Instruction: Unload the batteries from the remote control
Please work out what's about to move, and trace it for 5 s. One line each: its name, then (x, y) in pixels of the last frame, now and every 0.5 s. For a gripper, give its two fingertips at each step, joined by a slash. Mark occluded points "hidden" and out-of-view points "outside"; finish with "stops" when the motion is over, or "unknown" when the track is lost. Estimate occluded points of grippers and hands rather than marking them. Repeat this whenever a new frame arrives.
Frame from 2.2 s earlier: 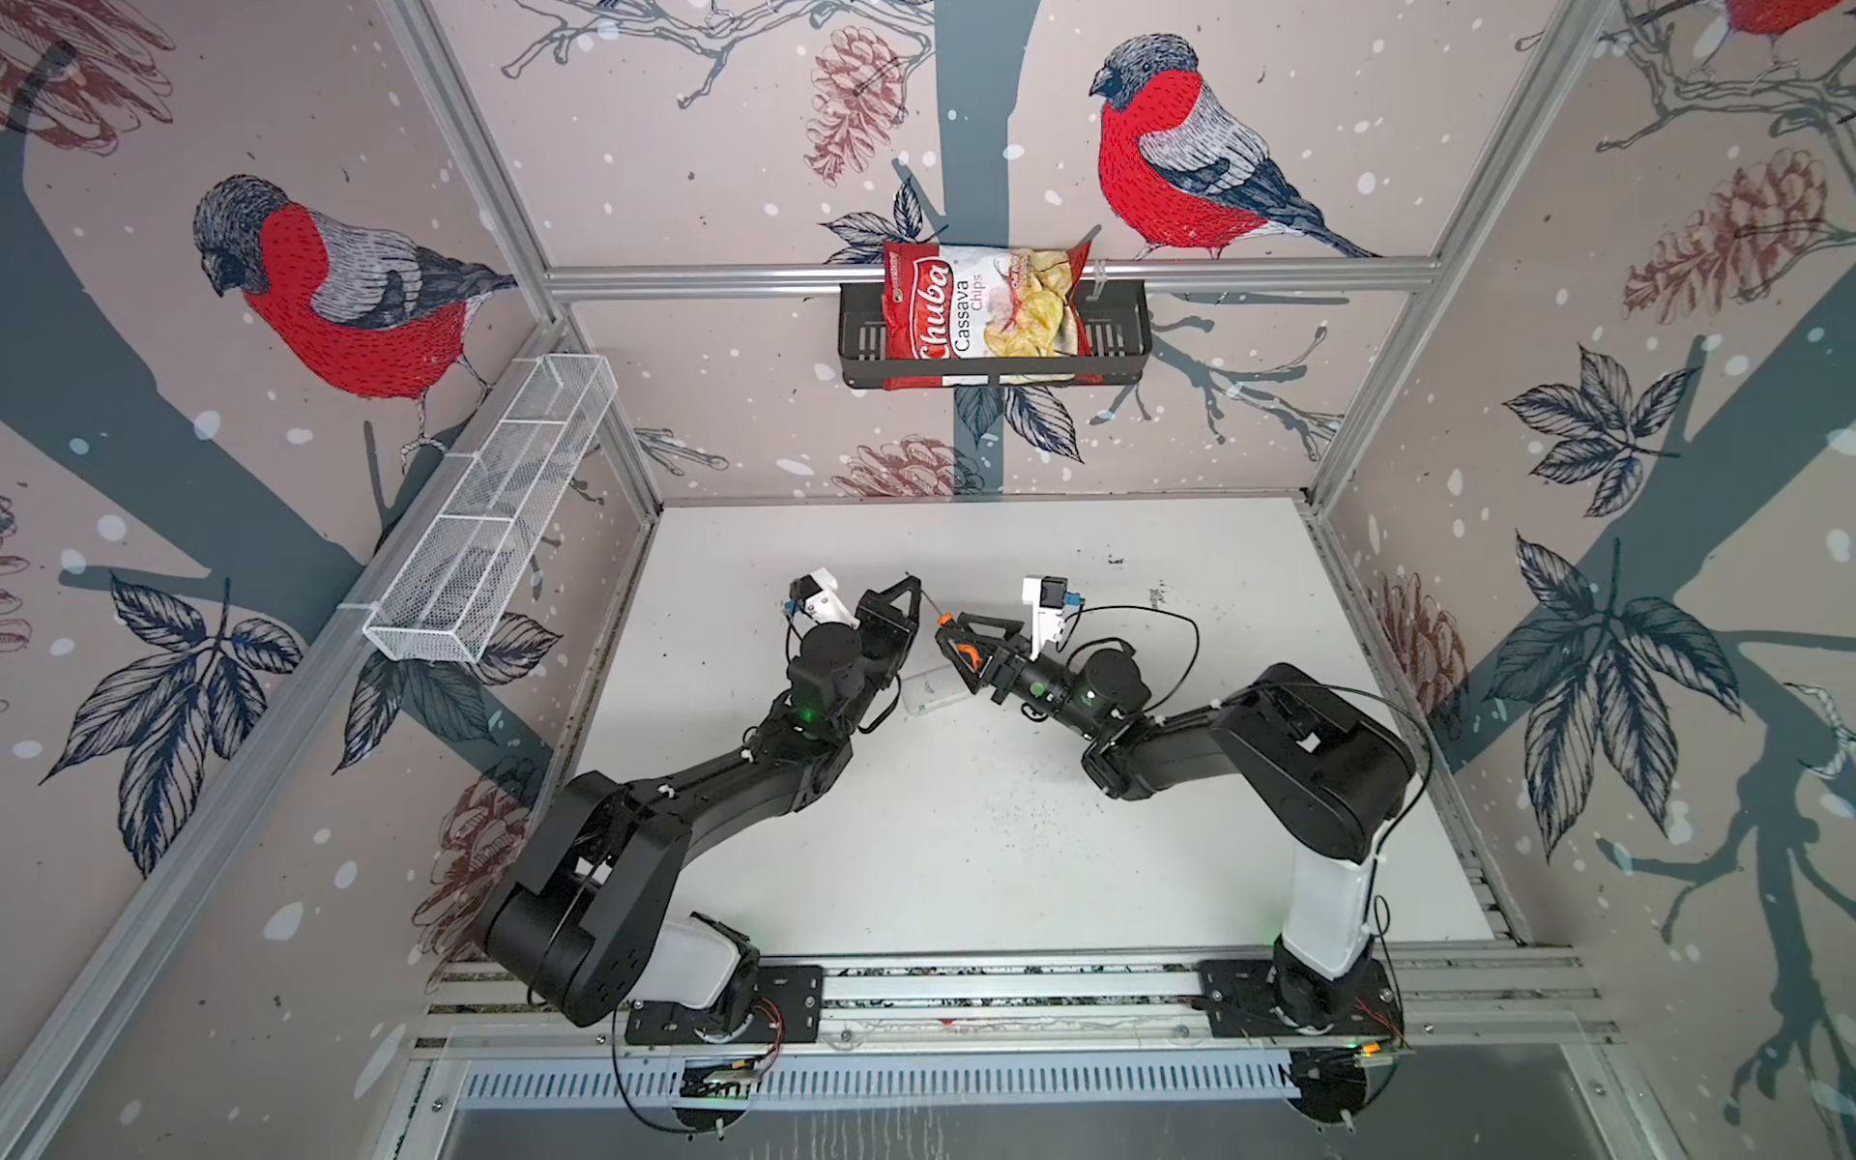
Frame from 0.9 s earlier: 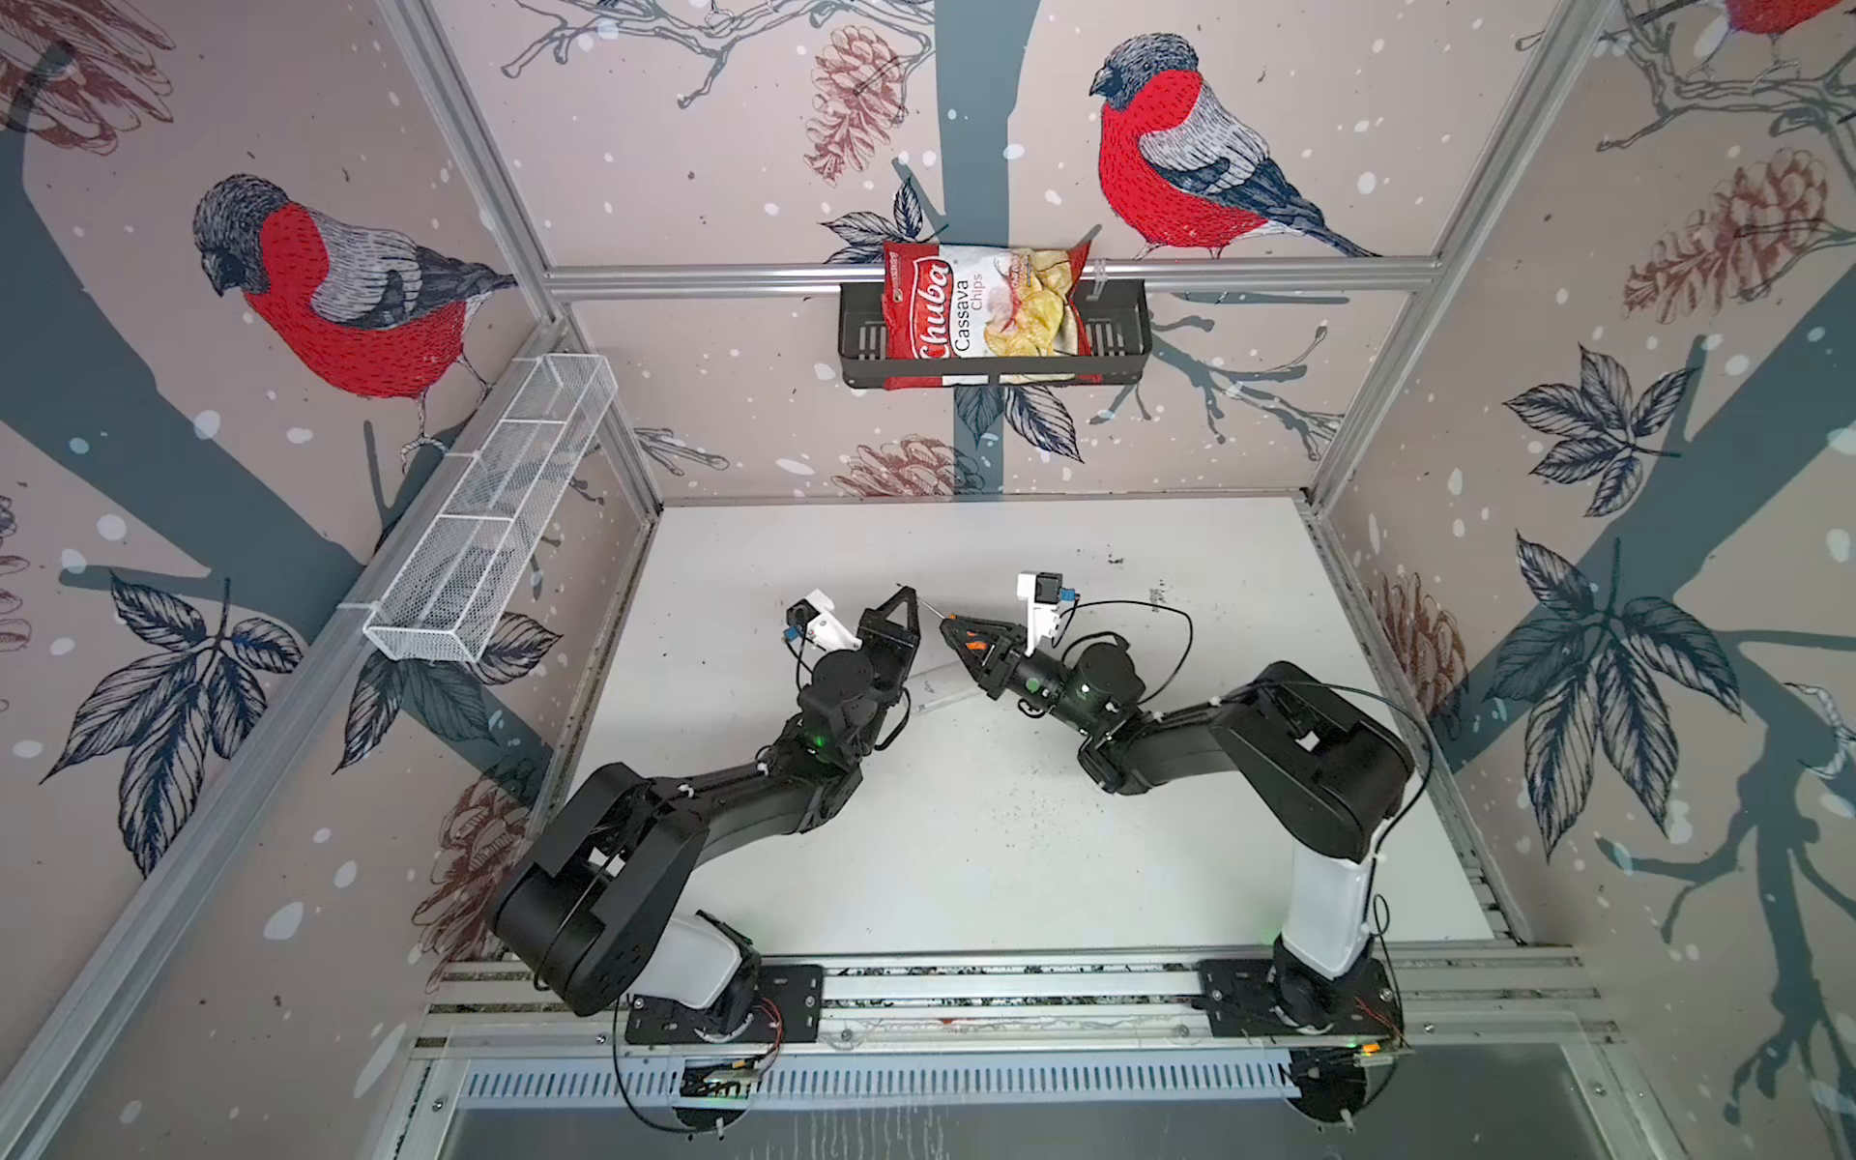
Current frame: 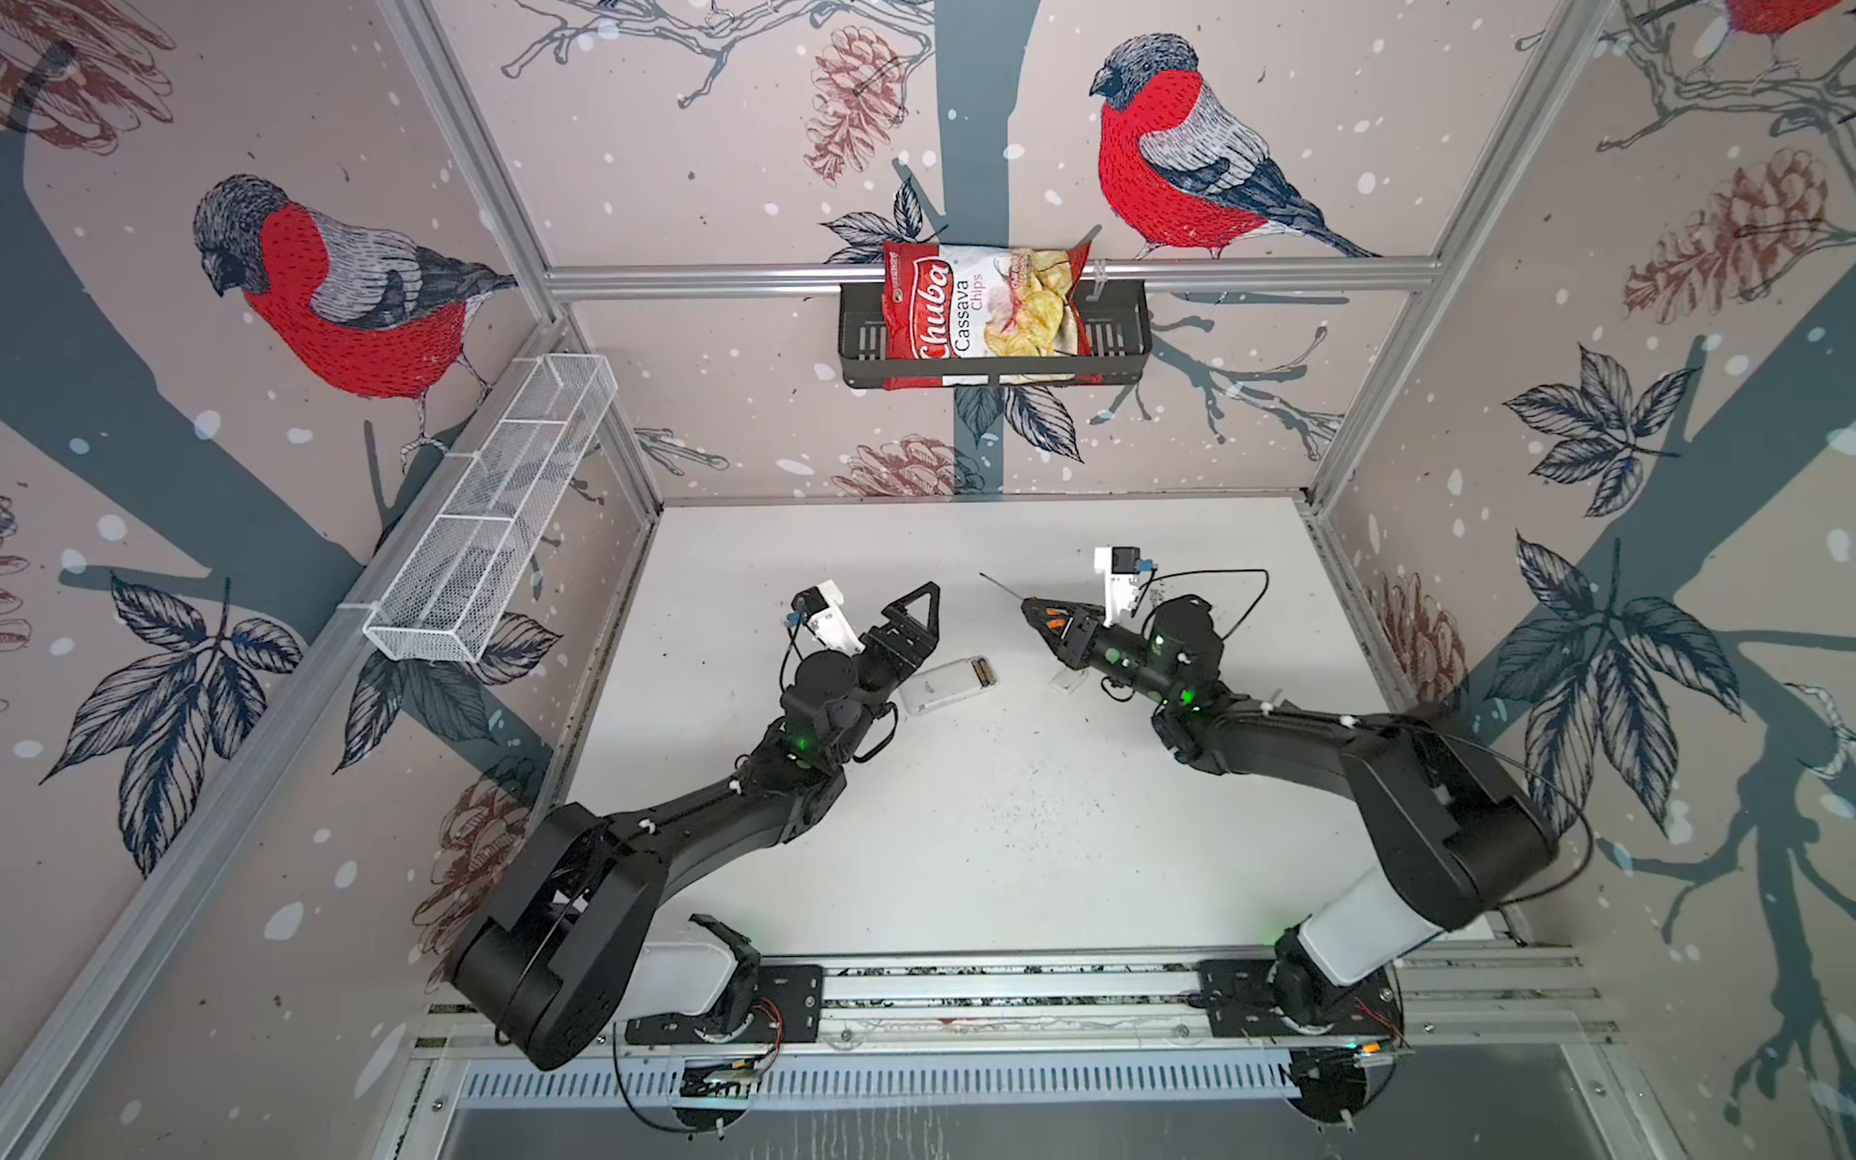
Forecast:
orange and black screwdriver: (1032, 603) (1099, 655) (1104, 673) (1105, 681) (1095, 684) (1082, 688) (1075, 694) (1062, 696) (1047, 699) stops
robot's left gripper: (905, 617)/(936, 587) (938, 585)/(975, 581) (961, 615)/(963, 615) (959, 638)/(962, 638) (978, 660)/(980, 660) (980, 666)/(982, 666) (916, 660)/(975, 660) (879, 668)/(936, 660) (890, 676)/(947, 670) stops
robot's right gripper: (1025, 604)/(1031, 604) (1089, 653)/(1099, 655) (1101, 674)/(1110, 676) (1099, 679)/(1109, 681) (1091, 683)/(1100, 685) (1075, 689)/(1083, 692) (1070, 693)/(1078, 698) (1051, 696)/(1060, 693) (1038, 695)/(1048, 690) (1028, 714)/(1038, 707) (1026, 708)/(1036, 701)

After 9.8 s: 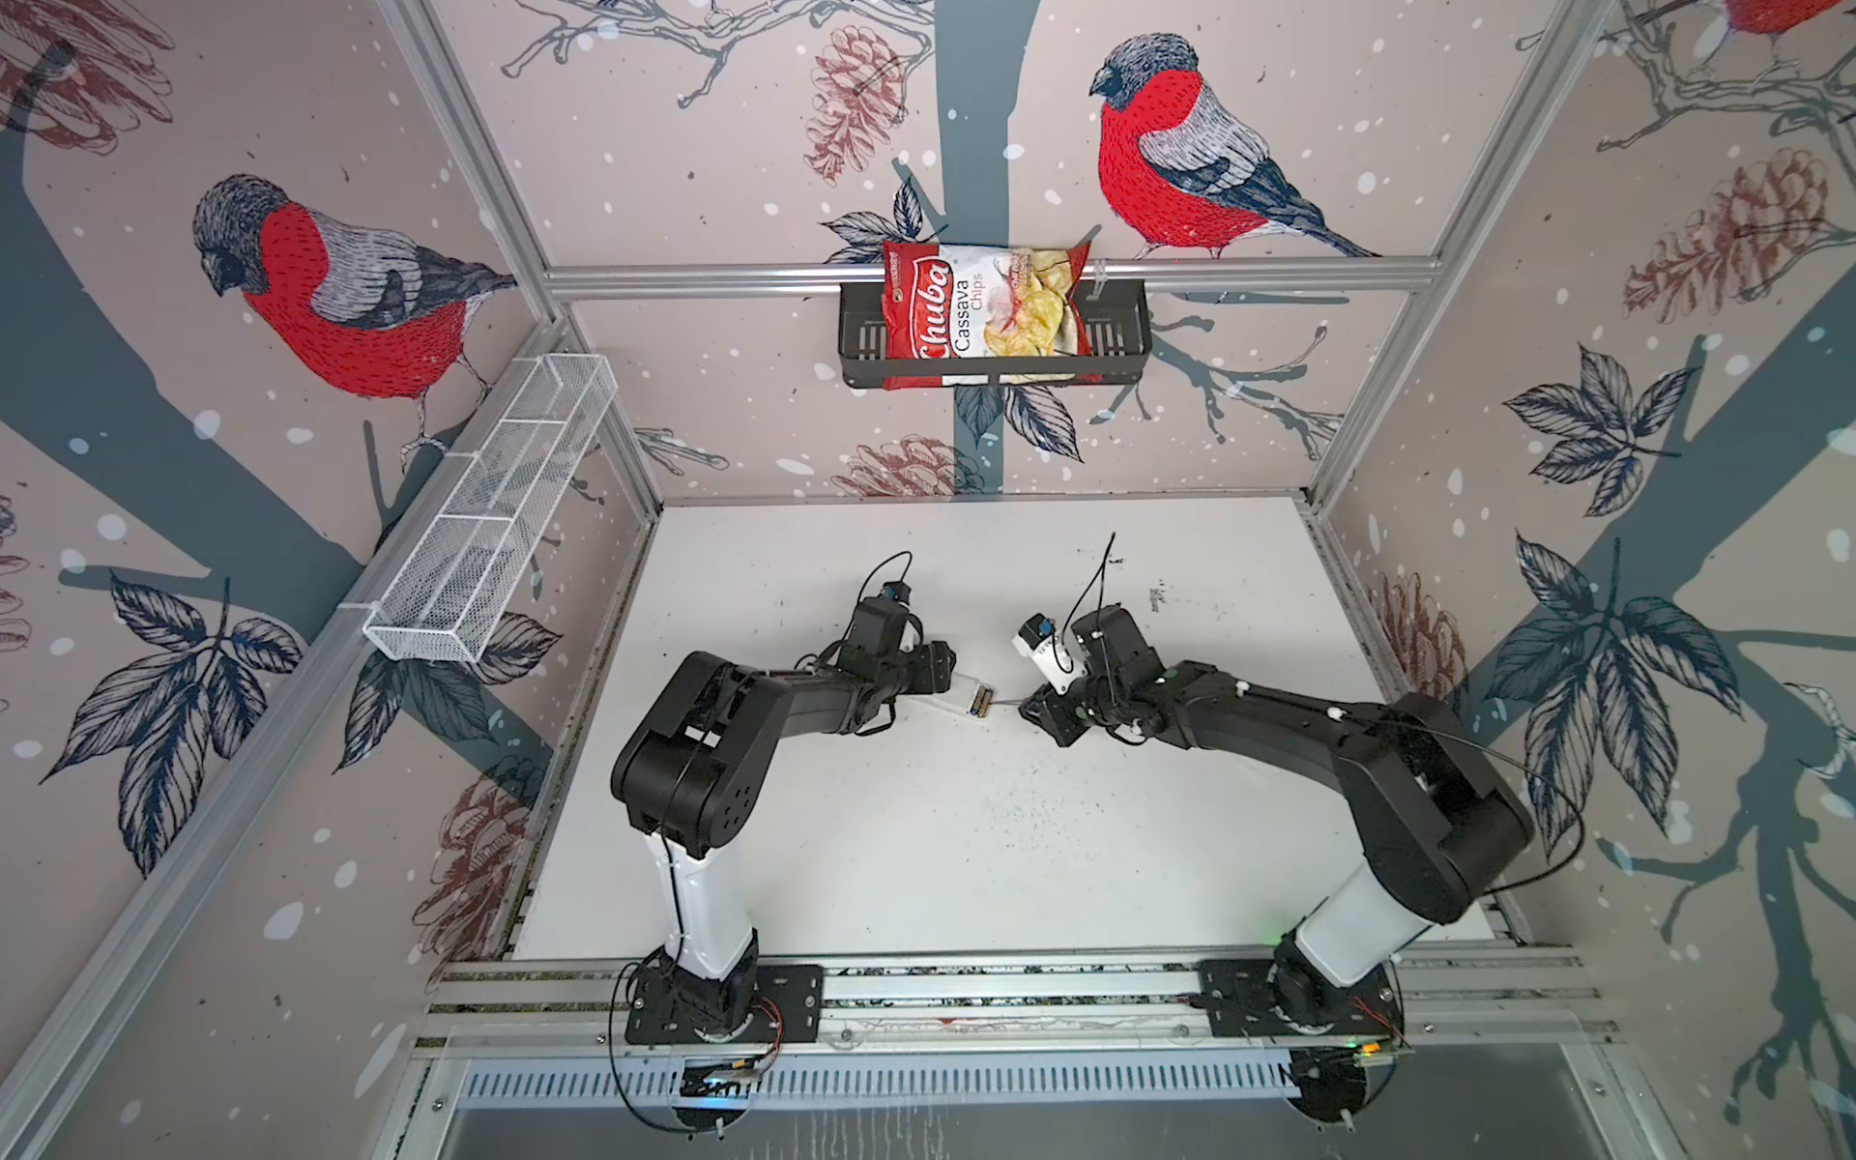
orange and black screwdriver: (1030, 705) (1035, 715) (1038, 716) (1029, 696) (1012, 679) (988, 668) (978, 666) (973, 662) stops
robot's left gripper: (912, 661)/(955, 660) (911, 661)/(954, 660) (908, 664)/(960, 663) (899, 653)/(952, 649) (924, 650)/(956, 640) (933, 644)/(952, 631) (943, 640)/(954, 630) (943, 631)/(947, 627) (945, 618)/(946, 617) (939, 632)/(939, 631) (930, 635)/(930, 634)
robot's right gripper: (1019, 714)/(1030, 706) (1025, 722)/(1035, 715) (1028, 722)/(1037, 716) (1035, 703)/(1043, 697) (1007, 684)/(1013, 676) (981, 669)/(987, 660) (969, 664)/(975, 655) (964, 667)/(970, 658) (960, 671)/(965, 662) (963, 673)/(971, 658) (963, 677)/(976, 649)

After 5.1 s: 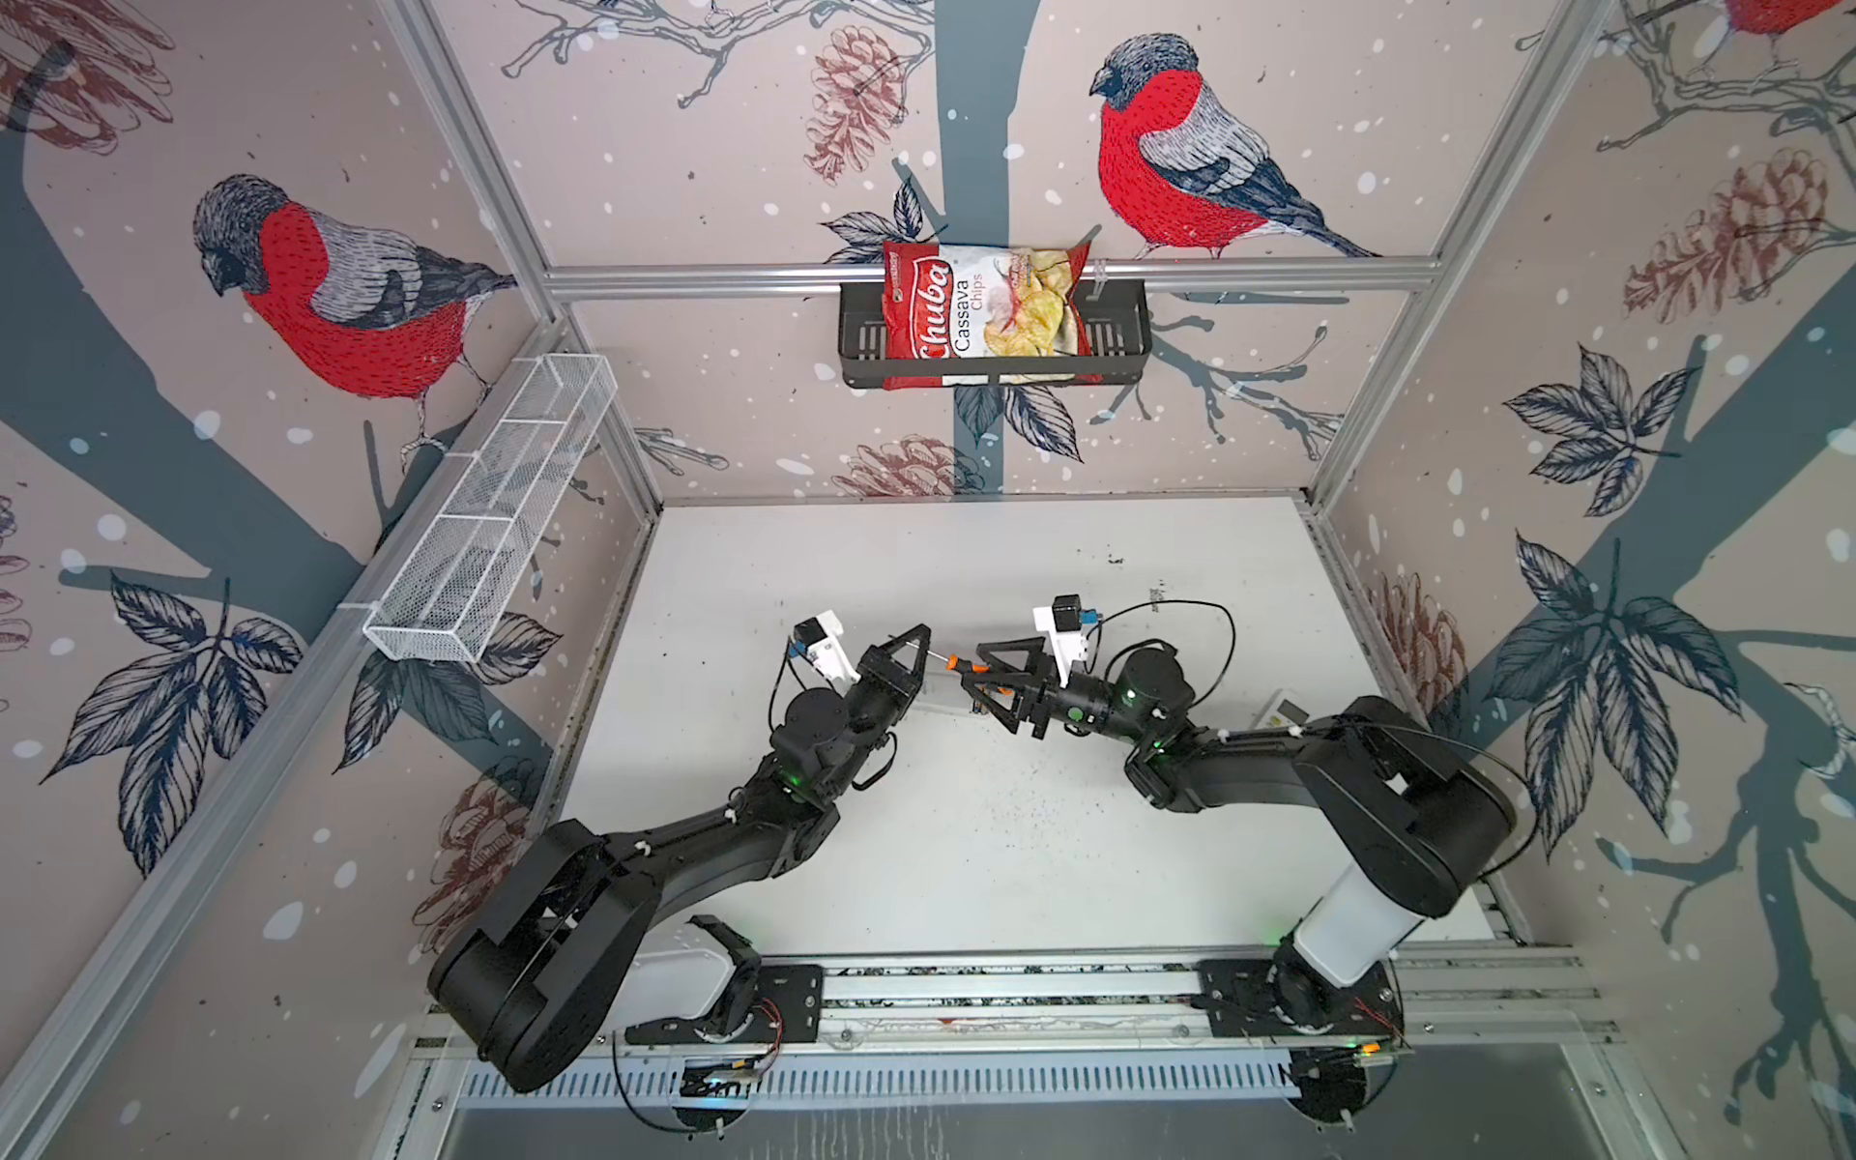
orange and black screwdriver: (960, 664) (961, 664) (962, 664) (963, 662) (963, 659) (973, 646) (1018, 671) (1039, 689) stops
robot's left gripper: (925, 629)/(926, 628) (928, 629)/(928, 628) (921, 622)/(922, 621) (919, 623)/(919, 622) (919, 622)/(919, 620) (919, 627)/(928, 607) (857, 639)/(904, 620) (864, 666)/(914, 653) (876, 670)/(927, 662) (882, 687)/(935, 682) (893, 688)/(946, 685)
robot's right gripper: (964, 680)/(977, 651) (962, 667)/(970, 648) (958, 673)/(964, 654) (956, 665)/(958, 651) (953, 657)/(955, 649) (965, 650)/(967, 643) (1022, 668)/(1027, 663) (1041, 693)/(1048, 690) stops

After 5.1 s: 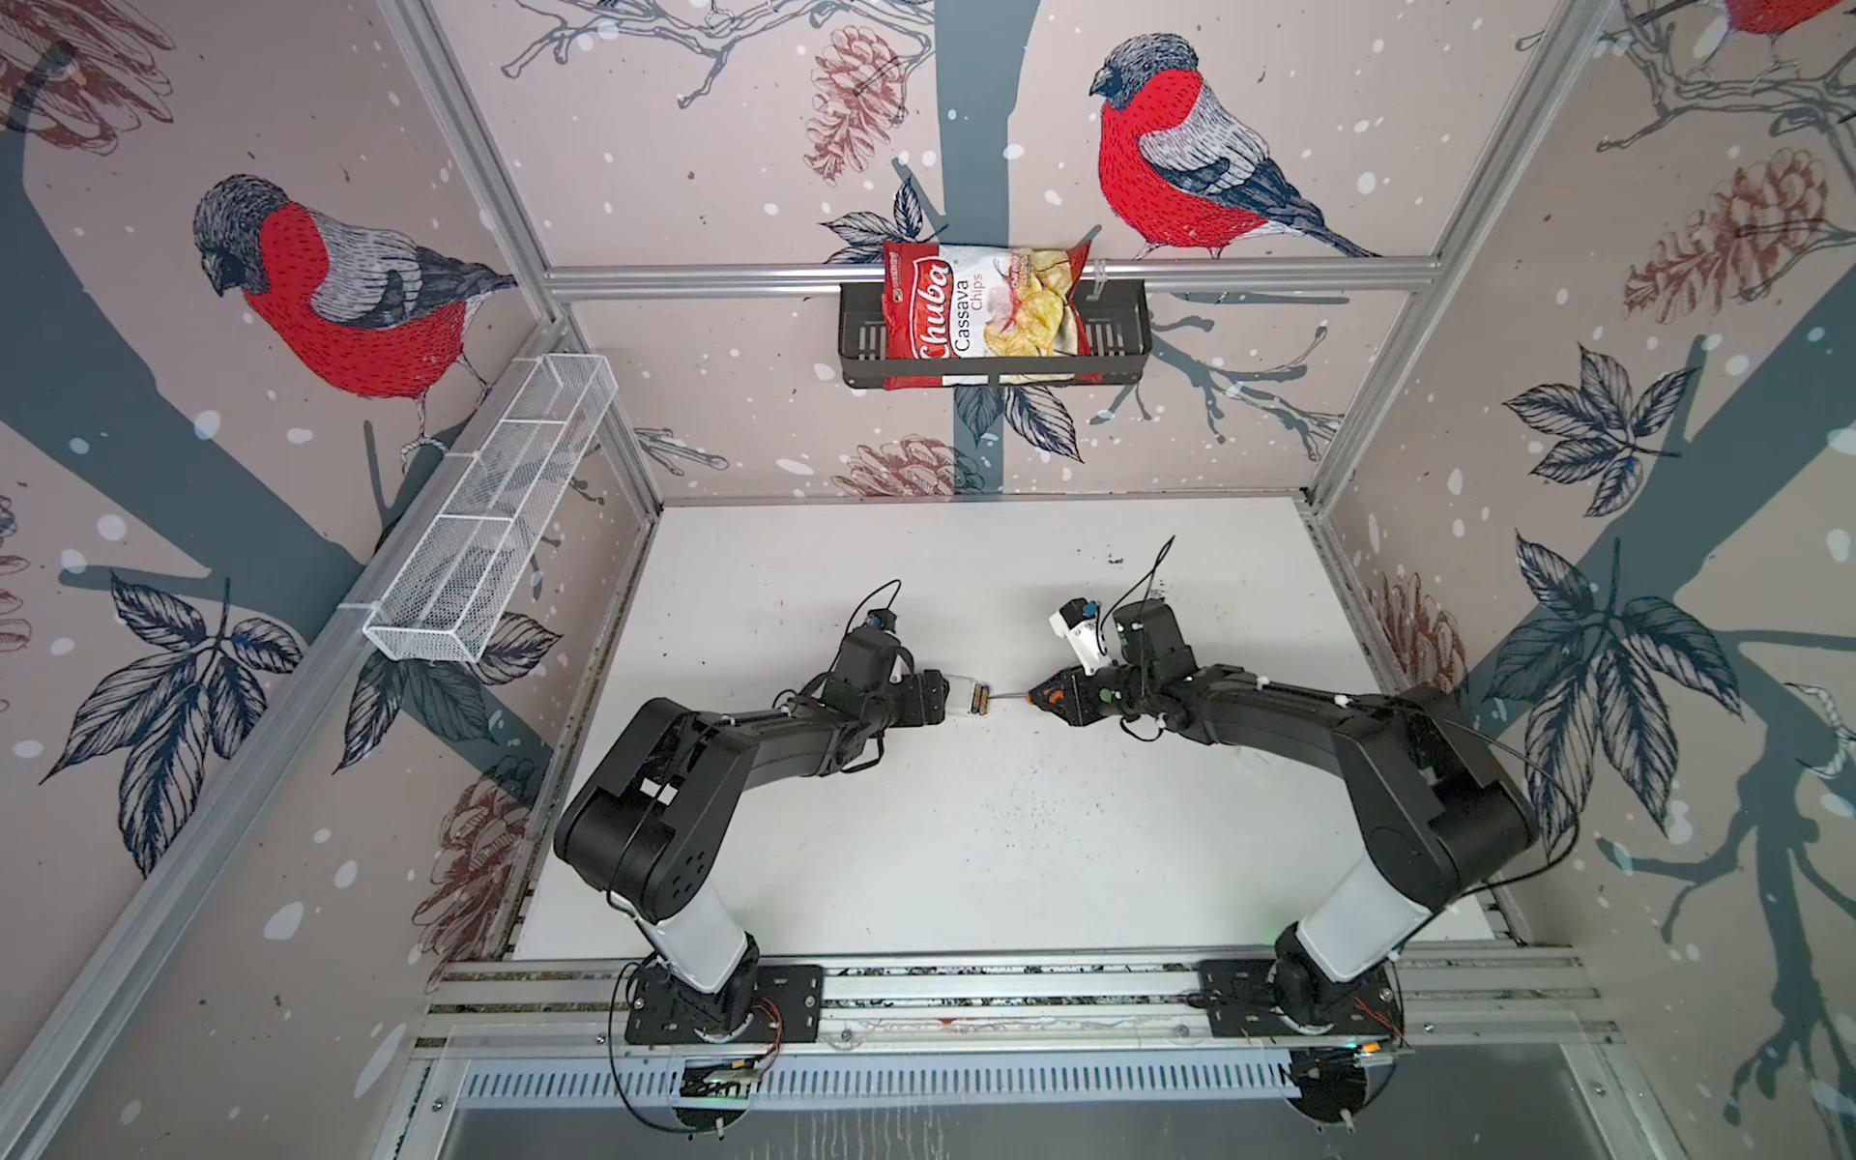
small black and gold battery: (983, 699) (980, 695) (982, 710) (992, 826) (1017, 907) (1030, 945) stops

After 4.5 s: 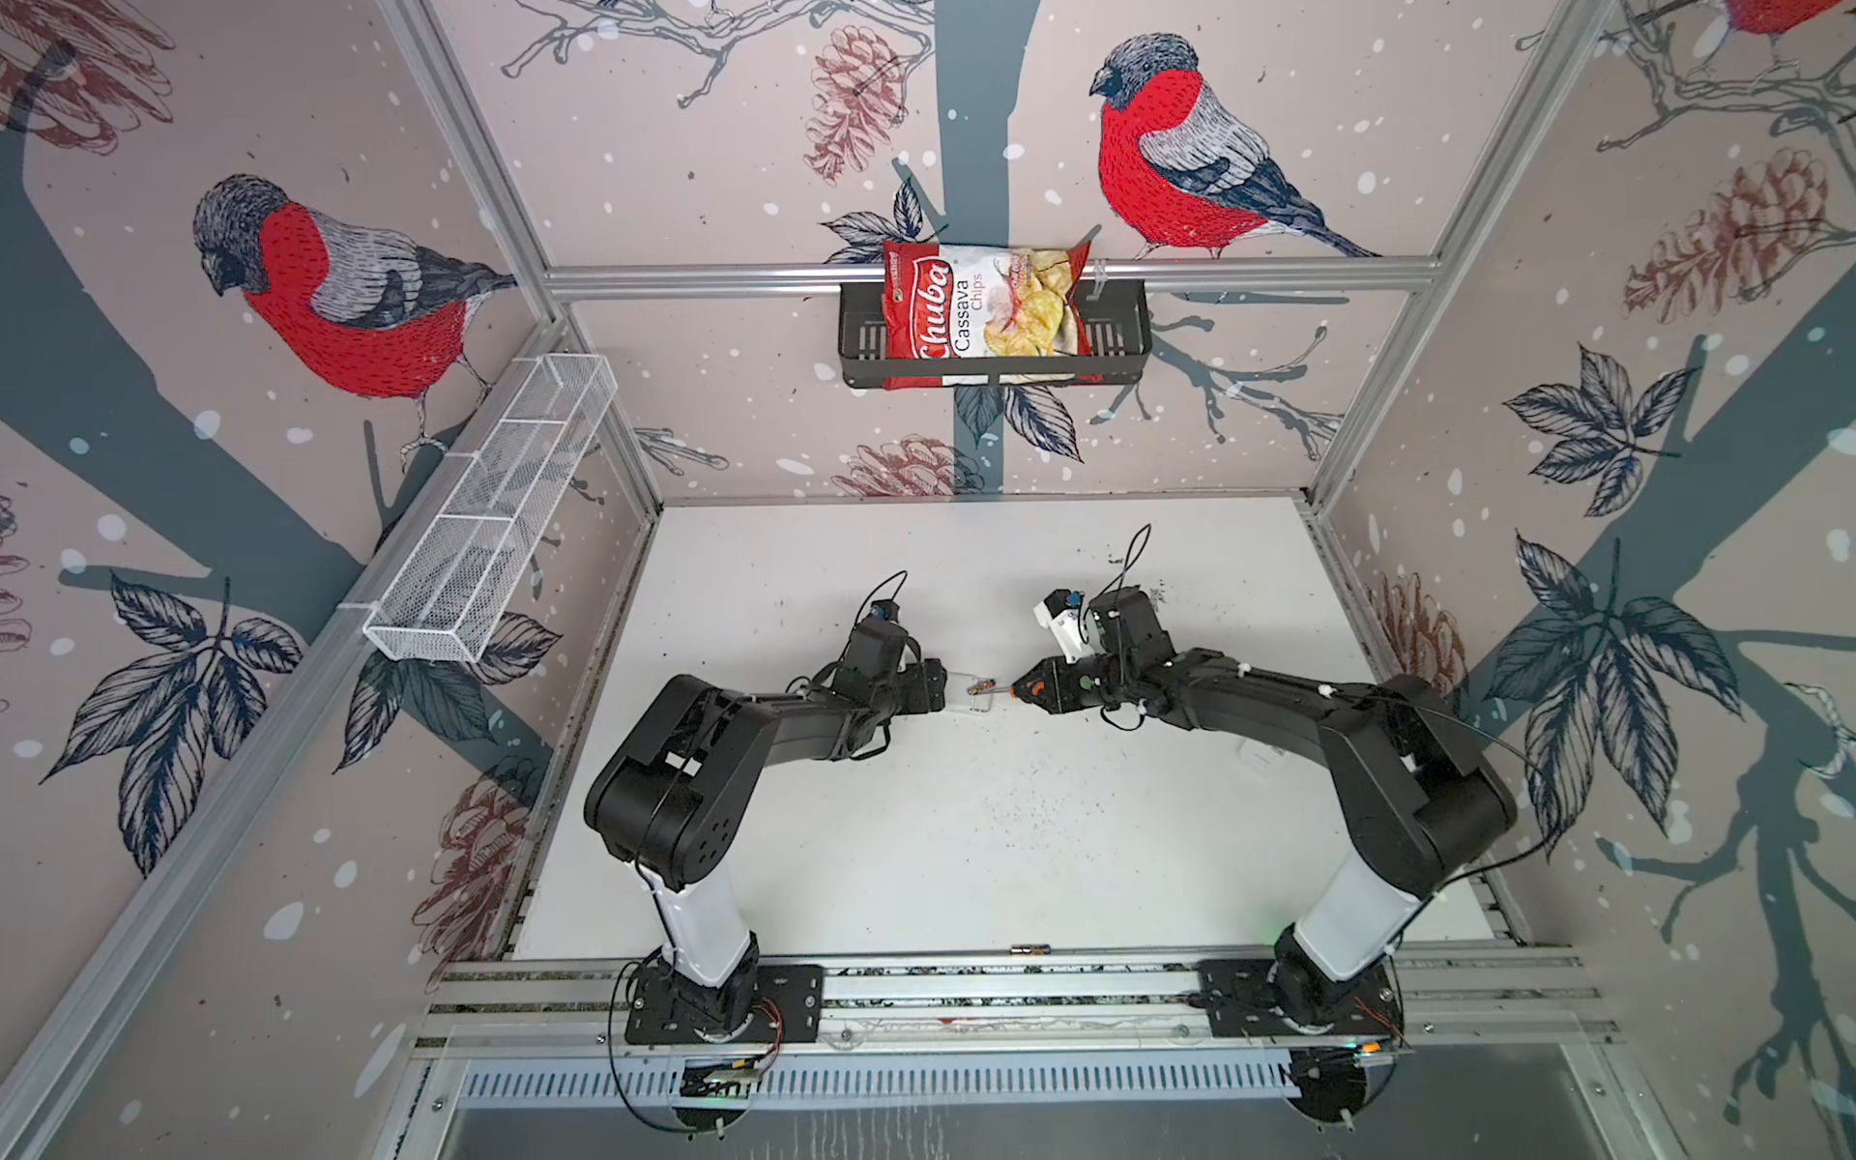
orange and black screwdriver: (1021, 687) (1025, 677) (1028, 641) (1030, 598) (1032, 566) (1027, 571) (1024, 604) (1026, 617) (1058, 616) (1106, 631) (1143, 655)
small black and gold battery: (983, 687) (981, 677) (982, 643) (983, 601) (983, 589) (983, 589) (979, 615) (977, 637) stops
robot's left gripper: (897, 679)/(946, 675) (897, 679)/(945, 675) (897, 680)/(945, 677) (898, 682)/(947, 680) (898, 682)/(947, 680) (880, 669)/(941, 665) (866, 676)/(928, 672) (860, 678)/(924, 674) (860, 680)/(923, 675) (866, 670)/(930, 669) (882, 674)/(945, 675)
robot's right gripper: (1015, 689)/(1023, 688) (1018, 677)/(1027, 676) (1023, 647)/(1031, 646) (1025, 592)/(1032, 593) (1021, 562)/(1028, 562) (1016, 573)/(1023, 573) (1013, 607)/(1020, 607) (1015, 620)/(1023, 620) (1017, 622)/(1024, 622) (1108, 627)/(1117, 629) (1133, 655)/(1145, 659)

